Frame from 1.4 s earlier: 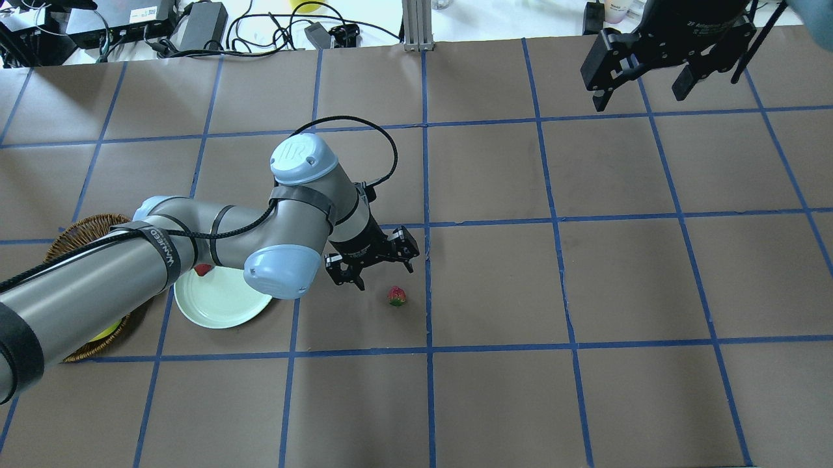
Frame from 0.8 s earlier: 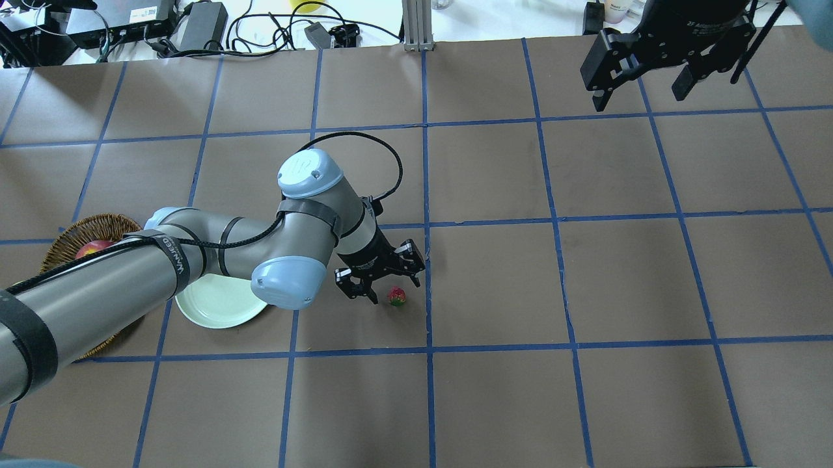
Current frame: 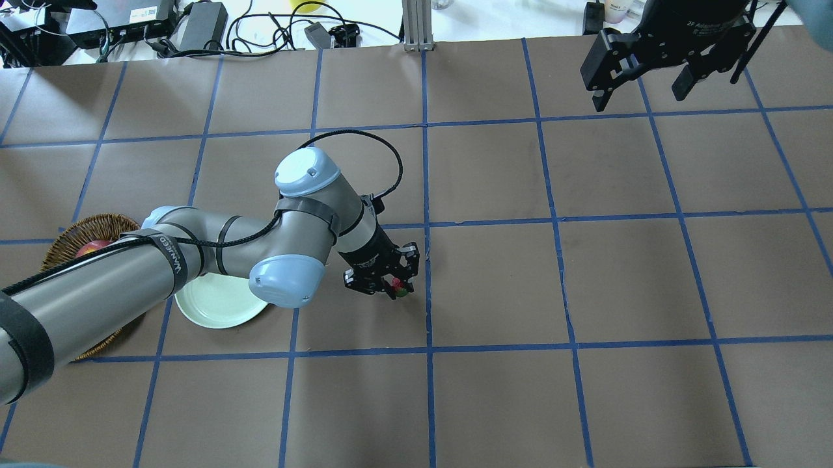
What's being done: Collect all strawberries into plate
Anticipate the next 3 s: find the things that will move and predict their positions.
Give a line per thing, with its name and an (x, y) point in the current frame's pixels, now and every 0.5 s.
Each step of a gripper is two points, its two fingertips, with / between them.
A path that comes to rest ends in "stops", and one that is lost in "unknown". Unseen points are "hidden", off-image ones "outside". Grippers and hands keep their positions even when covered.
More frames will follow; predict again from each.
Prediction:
red strawberry: (398, 286) (341, 240) (237, 235) (237, 255) (247, 255) stops
robot's left gripper: (398, 295)/(412, 288) (340, 250)/(355, 244) (229, 250)/(246, 247) (204, 267)/(240, 261) (182, 212)/(234, 203) (182, 174)/(240, 166) (170, 170)/(233, 164)

